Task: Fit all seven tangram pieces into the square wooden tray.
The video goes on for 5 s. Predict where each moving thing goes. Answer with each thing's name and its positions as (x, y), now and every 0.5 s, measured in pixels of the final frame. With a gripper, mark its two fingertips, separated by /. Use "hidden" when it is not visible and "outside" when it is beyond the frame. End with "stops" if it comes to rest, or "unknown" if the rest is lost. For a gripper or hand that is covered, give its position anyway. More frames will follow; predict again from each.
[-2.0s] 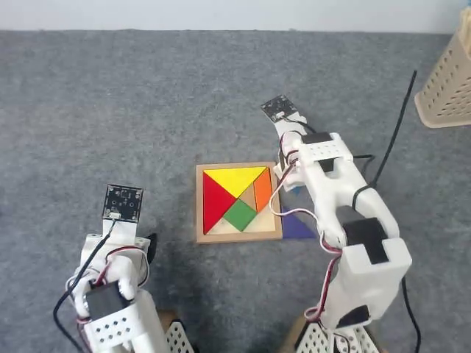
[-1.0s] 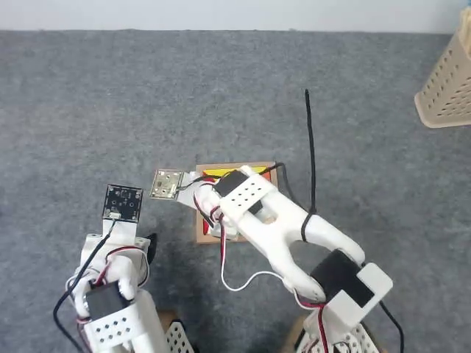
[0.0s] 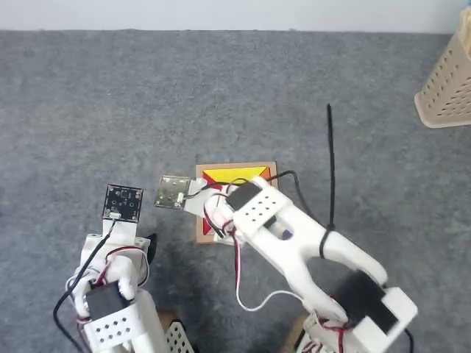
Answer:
right gripper: (230, 233)/(233, 217) (233, 225)/(240, 214) (228, 227)/(235, 219) (246, 207)/(253, 200) (281, 227)/(289, 222) (287, 227)/(296, 223) (305, 215)/(313, 211) (303, 207)/(311, 203) (304, 207)/(312, 203) (309, 204)/(317, 201) (314, 203)/(322, 199)

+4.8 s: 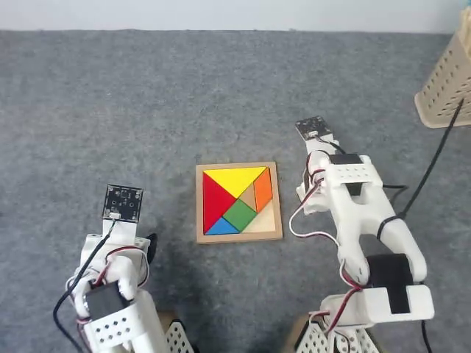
purple triangle: hidden hidden hidden hidden hidden hidden (340, 195) (333, 190) (323, 183) (318, 179) (330, 187)
right gripper: (313, 202)/(321, 199) (316, 203)/(325, 199) (319, 197)/(327, 193) (318, 197)/(326, 193) (321, 200)/(330, 194) (324, 204)/(335, 196) (326, 204)/(339, 196) (316, 195)/(332, 189) (304, 185)/(321, 180) (296, 178)/(316, 174) (310, 184)/(334, 182)

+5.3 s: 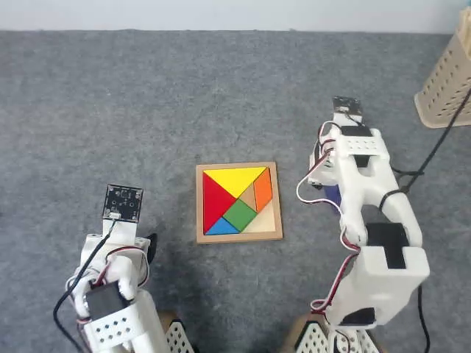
purple triangle: (338, 191) (340, 198) (342, 198) (343, 193) (343, 188) (345, 187) (345, 187) (344, 184) (343, 179) (339, 170) (335, 162)
right gripper: (318, 188)/(344, 187) (322, 197)/(349, 196) (324, 197)/(351, 197) (325, 191)/(351, 191) (325, 185)/(352, 185) (331, 182)/(357, 184) (331, 180)/(358, 183) (327, 182)/(354, 183) (327, 181)/(351, 179) (327, 171)/(348, 165) (327, 161)/(345, 151)

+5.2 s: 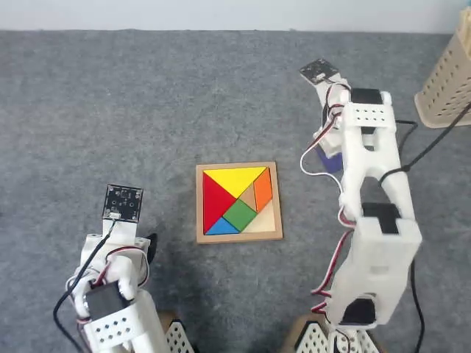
purple triangle: (333, 158) (326, 161) (319, 163) hidden hidden hidden hidden hidden (283, 201) (271, 205) (264, 214)
right gripper: (327, 157)/(344, 146) (319, 165)/(337, 153) (312, 173)/(329, 160) (299, 186)/(316, 175) (284, 201)/(301, 191) (272, 213)/(290, 204) (263, 211)/(281, 202) (261, 204)/(278, 195) (275, 200)/(292, 191) (266, 205)/(283, 195) (256, 215)/(271, 204)

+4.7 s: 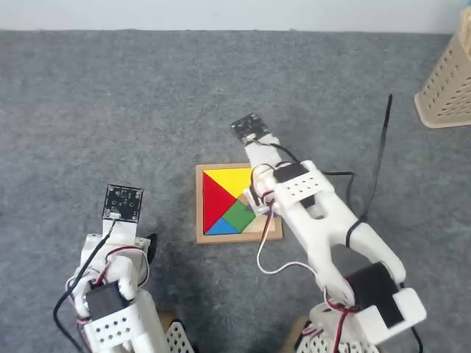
purple triangle: (265, 207) (263, 218) stops
right gripper: (258, 208)/(274, 198) (254, 220)/(268, 208) (255, 224)/(266, 213) (263, 219)/(274, 210) (291, 196)/(299, 192) (297, 193)/(303, 191) (312, 206)/(318, 204) (333, 221)/(340, 221) (332, 229)/(338, 228) (330, 236)/(337, 235) (329, 242)/(336, 241)

